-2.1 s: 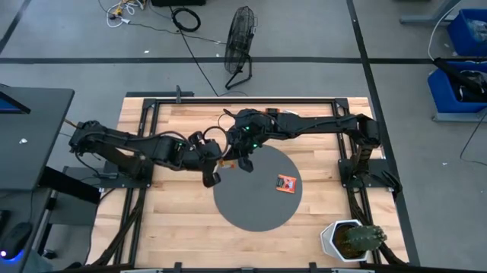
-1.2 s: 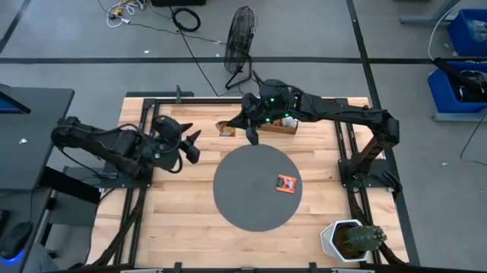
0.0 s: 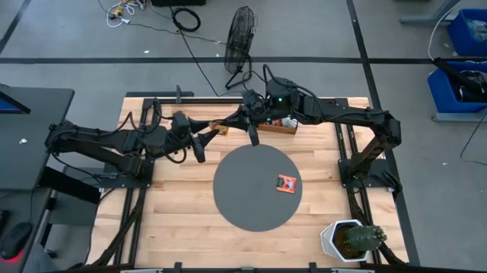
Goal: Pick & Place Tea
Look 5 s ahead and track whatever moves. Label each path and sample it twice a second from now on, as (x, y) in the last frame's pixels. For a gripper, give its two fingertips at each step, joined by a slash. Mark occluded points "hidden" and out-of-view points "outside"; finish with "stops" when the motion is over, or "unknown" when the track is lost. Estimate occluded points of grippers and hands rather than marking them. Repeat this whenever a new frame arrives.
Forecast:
yellow tea packet: (218, 127) (218, 131) (221, 131) (227, 130) (230, 133) (232, 130) (240, 123) (251, 118) (254, 118) stops
robot's left gripper: (213, 122)/(219, 130) (215, 128)/(216, 128) (217, 137)/(217, 137) (223, 132)/(223, 132) (226, 135)/(226, 135) (228, 135)/(228, 136) (225, 136)/(227, 140) (225, 146)/(227, 150) stops
robot's right gripper: (221, 124)/(221, 124) (224, 128)/(224, 126) (234, 121)/(235, 111) (239, 130)/(239, 121) (230, 132)/(231, 124) (230, 130)/(231, 127) (240, 115)/(240, 115) (251, 117)/(251, 117) (254, 111)/(254, 111) (255, 118)/(255, 118) (252, 116)/(253, 110)

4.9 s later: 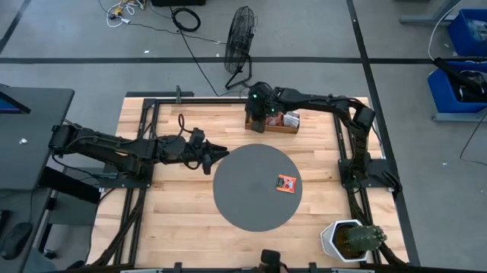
orange tea packet: (286, 184) (286, 184) (286, 184) (286, 184) (286, 184) (286, 184) hidden hidden hidden hidden (245, 131)
robot's left gripper: (227, 149)/(229, 153) (227, 151)/(229, 155) (228, 162)/(229, 165) (226, 165)/(227, 169) (227, 161)/(228, 165) (226, 161)/(228, 165) (226, 161)/(228, 165) (226, 162)/(227, 166) (226, 152)/(228, 155) (221, 125)/(223, 128) (219, 119)/(222, 122)
robot's right gripper: (253, 118)/(254, 113) (260, 131)/(262, 124) (275, 151)/(277, 144) (291, 160)/(294, 153) (292, 172)/(294, 164) (292, 187)/(291, 179) (289, 189)/(289, 178) (289, 184)/(289, 183) (276, 168)/(276, 168) (255, 144)/(255, 144) (248, 134)/(248, 134)

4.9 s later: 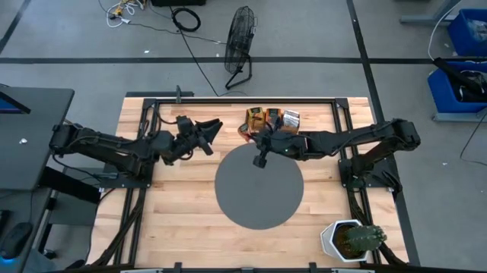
orange tea packet: (246, 132) (240, 127) (240, 123) (240, 121) (238, 121) (239, 121) (238, 122) (243, 145) (243, 151) (243, 152) (257, 138)
robot's left gripper: (220, 120)/(222, 123) (218, 113)/(223, 118) (224, 118)/(230, 123) (227, 117)/(233, 122) (226, 116)/(232, 121) (232, 117)/(236, 120) (234, 120)/(235, 120) (242, 146)/(242, 146) (242, 149)/(242, 149) stops
robot's right gripper: (249, 136)/(249, 136) (243, 132)/(243, 132) (242, 126)/(242, 126) (240, 124)/(240, 124) (238, 125)/(238, 125) (237, 126)/(237, 126) (238, 128)/(239, 126) (251, 139)/(252, 128) (250, 151)/(249, 142) (247, 150)/(246, 144) (252, 133)/(252, 133)

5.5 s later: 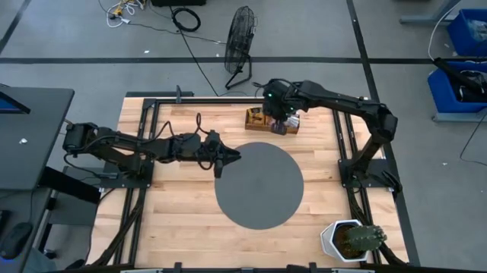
robot's left gripper: (240, 154)/(241, 157) (240, 158)/(241, 162) (240, 157)/(241, 160) (240, 156)/(241, 160) (240, 156)/(241, 159) (230, 141)/(230, 141) (203, 141)/(203, 141) (182, 142)/(182, 142) (178, 146)/(178, 146) (178, 154)/(178, 154) (188, 159)/(188, 159)
robot's right gripper: (274, 116)/(274, 116) (277, 113)/(277, 113) (276, 118)/(276, 118) (275, 121)/(275, 121) (272, 116)/(274, 110) (274, 126)/(274, 126) (263, 147)/(263, 146) (263, 144)/(263, 143) (266, 140)/(266, 140) stops

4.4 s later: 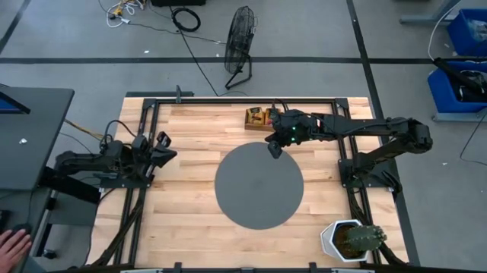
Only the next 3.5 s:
robot's left gripper: (177, 153)/(177, 153) (188, 159)/(188, 159) (191, 163)/(191, 163) stops
robot's right gripper: (265, 140)/(265, 140) (265, 140)/(265, 140) (265, 141)/(265, 140) (276, 141)/(276, 141) (303, 140)/(303, 140) (326, 141)/(326, 141) (329, 147)/(329, 147) (306, 157)/(306, 157)

